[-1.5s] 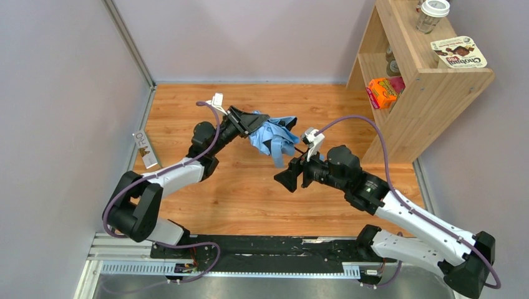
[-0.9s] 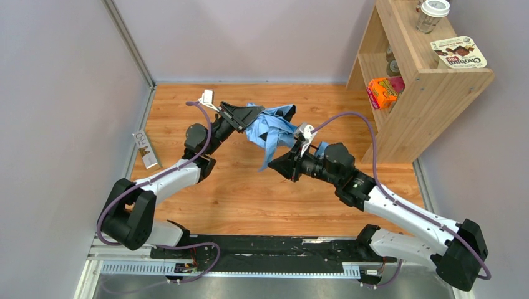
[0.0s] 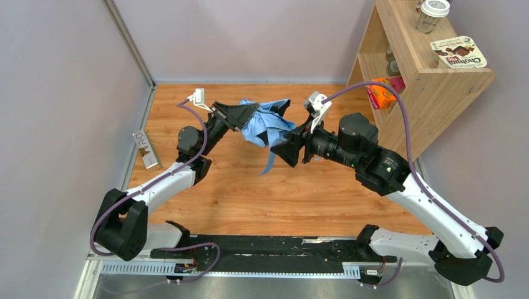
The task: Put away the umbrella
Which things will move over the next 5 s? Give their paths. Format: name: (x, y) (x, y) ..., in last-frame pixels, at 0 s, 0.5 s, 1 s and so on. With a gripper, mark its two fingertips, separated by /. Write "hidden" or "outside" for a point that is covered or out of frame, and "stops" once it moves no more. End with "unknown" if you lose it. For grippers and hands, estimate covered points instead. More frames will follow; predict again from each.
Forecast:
light blue folding umbrella: (274, 128) (274, 133) (273, 139) (273, 140) (273, 135) (273, 131) (272, 126) (272, 121) (270, 115) (268, 106) (266, 108)
robot's left gripper: (257, 103)/(258, 103) (257, 116)/(257, 116) (257, 122)/(257, 122) (259, 117)/(258, 117) (257, 114)/(256, 113) (257, 108)/(258, 109) (254, 98)/(256, 100) (250, 98)/(250, 96) (247, 98)/(244, 95) (243, 85)/(242, 82) (242, 81)/(240, 80)
robot's right gripper: (272, 148)/(283, 137) (266, 142)/(278, 132) (264, 149)/(283, 134) (270, 180)/(281, 169) (262, 173)/(267, 164) (261, 175)/(261, 175) (239, 181)/(239, 181) (244, 173)/(244, 173) (252, 168)/(258, 164) (266, 194)/(284, 184) (270, 163)/(275, 182)

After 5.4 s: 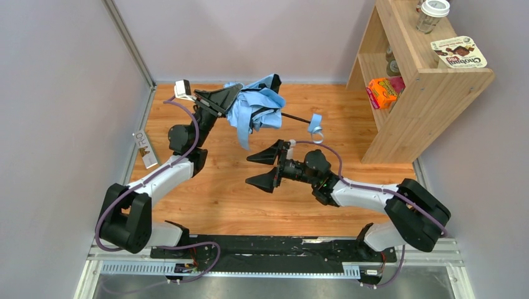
light blue folding umbrella: (265, 110) (266, 112) (269, 114) (269, 114) (269, 114) (269, 113) (269, 113) (269, 127) (269, 147) (268, 165) (264, 175)
robot's left gripper: (243, 85)/(240, 84) (244, 87)/(242, 86) (249, 90)/(246, 89) (249, 90)/(246, 89) (249, 89)/(246, 88) (249, 89)/(246, 88) (249, 89)/(247, 88) (252, 94)/(249, 91) (258, 127)/(255, 123) (258, 142)/(258, 139) (254, 151)/(257, 149)
robot's right gripper: (248, 157)/(246, 177) (250, 146)/(245, 165) (246, 141)/(242, 153) (248, 139)/(243, 152) (249, 144)/(246, 151) (247, 151)/(245, 156) (247, 153)/(247, 153) (266, 131)/(266, 131) (278, 123)/(278, 123) (277, 131)/(277, 131) (269, 142)/(269, 142)

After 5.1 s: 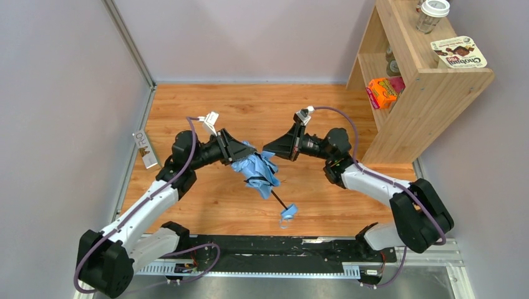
light blue folding umbrella: (262, 178) (258, 181) (265, 164) (270, 147) (275, 134) (277, 132) (277, 134) (278, 137) (278, 140) stops
robot's left gripper: (253, 151)/(255, 150) (247, 156)/(251, 154) (252, 147)/(252, 145) (257, 116)/(255, 114) (261, 104)/(259, 102) (264, 103)/(262, 101) (265, 105)/(263, 102) (267, 107)/(265, 104) (269, 111)/(267, 109) stops
robot's right gripper: (264, 145)/(264, 145) (253, 152)/(253, 152) (268, 148)/(268, 148) (256, 151)/(257, 153) (256, 149)/(255, 161) (256, 148)/(254, 166) (253, 152)/(252, 163) (256, 152)/(255, 160) (254, 152)/(253, 160) (251, 155)/(250, 159) (249, 152)/(249, 156)

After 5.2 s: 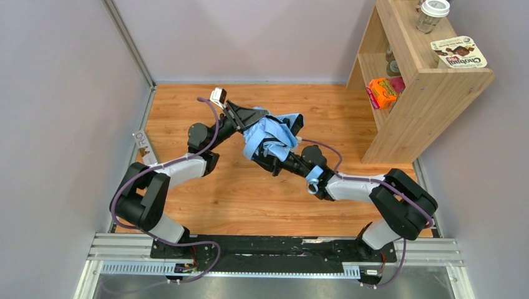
light blue folding umbrella: (278, 142) (275, 154) (270, 168) (267, 175) (263, 182) (260, 182) (258, 171) (257, 172) (257, 170) (257, 161) (255, 138)
robot's left gripper: (269, 113)/(267, 110) (266, 128)/(263, 125) (259, 145)/(259, 142) (257, 151)/(258, 148) (253, 157)/(256, 153) (252, 155)/(255, 152) (252, 144)/(254, 144) (252, 145)/(254, 145) (256, 140)/(255, 138) (252, 127)/(251, 127) (242, 107)/(240, 107)
robot's right gripper: (249, 153)/(249, 154) (274, 133)/(274, 133) (270, 135)/(270, 135) (265, 144)/(265, 144) (238, 165)/(238, 165) (261, 152)/(268, 150) (254, 171)/(268, 159) (273, 162)/(273, 162) (266, 170)/(267, 169) (281, 179)/(304, 168) (275, 155)/(287, 168)

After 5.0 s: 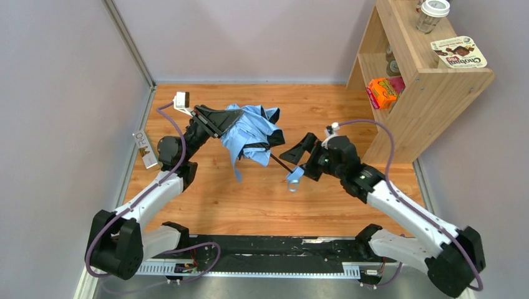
light blue folding umbrella: (255, 139) (255, 131) (255, 126) (254, 126) (256, 128) (258, 150) (260, 169) (258, 178) (254, 185) (251, 190) (249, 189)
robot's left gripper: (243, 109)/(242, 109) (238, 99)/(236, 99) (235, 95)/(232, 94) (233, 96)/(230, 95) (233, 98)/(230, 97) (246, 125)/(243, 122) (247, 145)/(246, 143) (246, 152)/(246, 151) (247, 156)/(248, 153) (243, 157)/(246, 154) (237, 150)/(241, 147)
robot's right gripper: (280, 157)/(294, 168) (242, 154)/(242, 175) (238, 147)/(233, 168) (232, 148)/(229, 158) (234, 146)/(234, 146) (262, 129)/(262, 129) (261, 138)/(261, 138) (255, 149)/(255, 149) (246, 164)/(246, 164) (239, 167)/(239, 167) (234, 161)/(234, 161)

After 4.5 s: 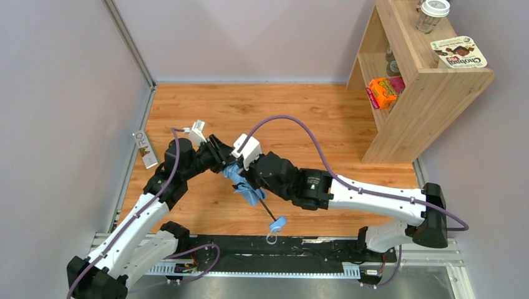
light blue folding umbrella: (251, 190) (249, 189) (248, 190) (247, 191) (245, 187) (252, 187) (252, 184) (249, 181) (245, 172) (241, 155) (241, 155)
robot's left gripper: (243, 157)/(246, 154) (237, 150)/(241, 147) (246, 153)/(248, 150) (248, 151)/(249, 147) (246, 147)/(247, 143) (246, 149)/(248, 145) (245, 145)/(246, 142) (244, 143)/(246, 141) (244, 143)/(247, 141) (238, 118)/(245, 122) (244, 138)/(251, 143)
robot's right gripper: (239, 167)/(239, 167) (234, 161)/(234, 161) (234, 170)/(234, 170) (232, 171)/(232, 171) (225, 167)/(226, 167) (221, 179)/(224, 176) (229, 187)/(236, 174) (238, 177)/(247, 166) (257, 174)/(274, 160) (290, 172)/(309, 164) (293, 176)/(312, 169)

